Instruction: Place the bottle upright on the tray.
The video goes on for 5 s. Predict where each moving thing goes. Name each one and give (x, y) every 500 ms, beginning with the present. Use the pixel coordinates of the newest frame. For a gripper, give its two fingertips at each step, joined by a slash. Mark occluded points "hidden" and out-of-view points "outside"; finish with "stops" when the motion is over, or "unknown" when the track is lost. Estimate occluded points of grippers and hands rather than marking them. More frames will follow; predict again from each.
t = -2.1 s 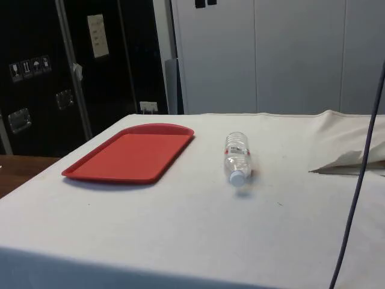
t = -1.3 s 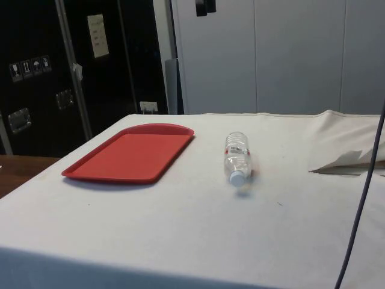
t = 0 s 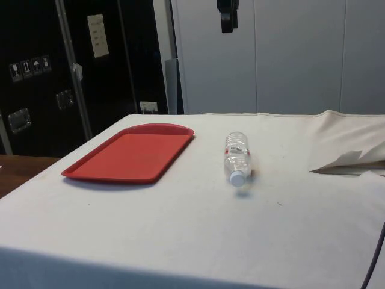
black two-finger gripper: (227, 31)/(233, 27) (229, 48)/(234, 42) (230, 63)/(235, 56) (232, 79)/(237, 71) (233, 93)/(237, 83) (235, 106)/(238, 95) (236, 112)/(237, 100) (237, 115)/(236, 103) (240, 118)/(236, 105) (244, 118)/(236, 107) (246, 118)/(235, 107)

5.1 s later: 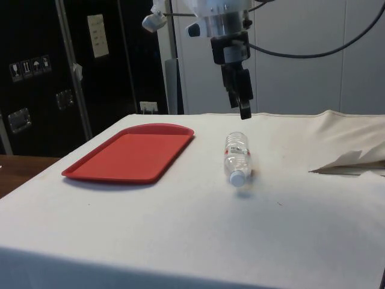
black two-finger gripper: (246, 117)/(235, 107) (248, 117)/(234, 107) (249, 117)/(233, 108) (251, 118)/(232, 109) (252, 118)/(231, 109) (254, 118)/(229, 111) (255, 118)/(228, 112) (256, 118)/(226, 113) (256, 118)/(224, 114) (254, 120)/(220, 115) (253, 122)/(217, 118)

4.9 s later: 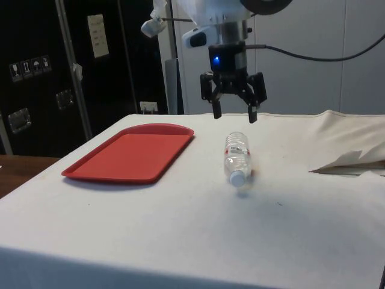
black two-finger gripper: (253, 122)/(218, 117) (252, 123)/(215, 119) (253, 127)/(214, 123) (253, 129)/(214, 126) (254, 130)/(213, 127) (254, 131)/(213, 130) (254, 133)/(213, 133) (254, 135)/(212, 136) (254, 137)/(212, 138) (252, 138)/(211, 140) (251, 140)/(211, 142)

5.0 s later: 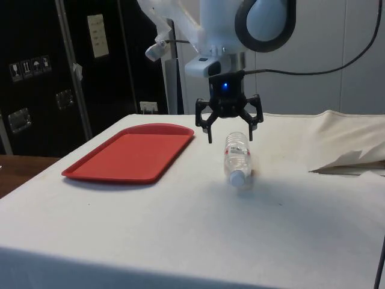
black two-finger gripper: (251, 140)/(211, 142) (252, 141)/(211, 144) (252, 141)/(212, 145) (253, 141)/(212, 146) (253, 140)/(212, 145) (253, 138)/(212, 144) (253, 137)/(212, 143) (253, 138)/(213, 142) (254, 142)/(214, 146) (256, 144)/(217, 148) (256, 144)/(217, 147)

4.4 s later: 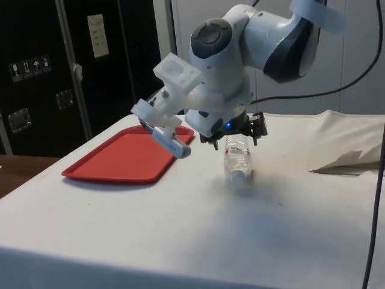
black two-finger gripper: (256, 144)/(217, 149) (256, 144)/(217, 147) (257, 143)/(218, 145) (256, 146)/(217, 147) (253, 151)/(216, 150) (250, 156)/(213, 154) (248, 159)/(210, 157) (247, 159)/(209, 159) (247, 160)/(210, 160) (248, 160)/(210, 160) (243, 159)/(215, 159)

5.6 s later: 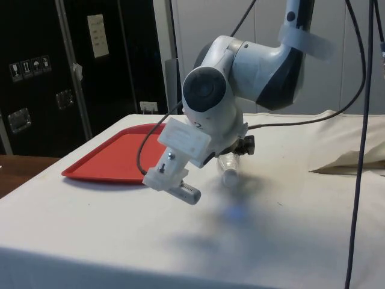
clear plastic water bottle: (228, 157) (223, 139) (216, 135) (208, 132) (203, 119) (200, 120) (197, 120) (191, 109) (186, 95) (181, 79) (176, 64)
black two-finger gripper: (236, 155)/(219, 155) (232, 136)/(214, 137) (226, 133)/(208, 132) (218, 131)/(200, 129) (215, 119)/(195, 117) (210, 122)/(191, 118) (205, 125)/(187, 120) (197, 115)/(181, 110) (192, 101)/(177, 96) (187, 85)/(173, 79) (181, 70)/(168, 64)

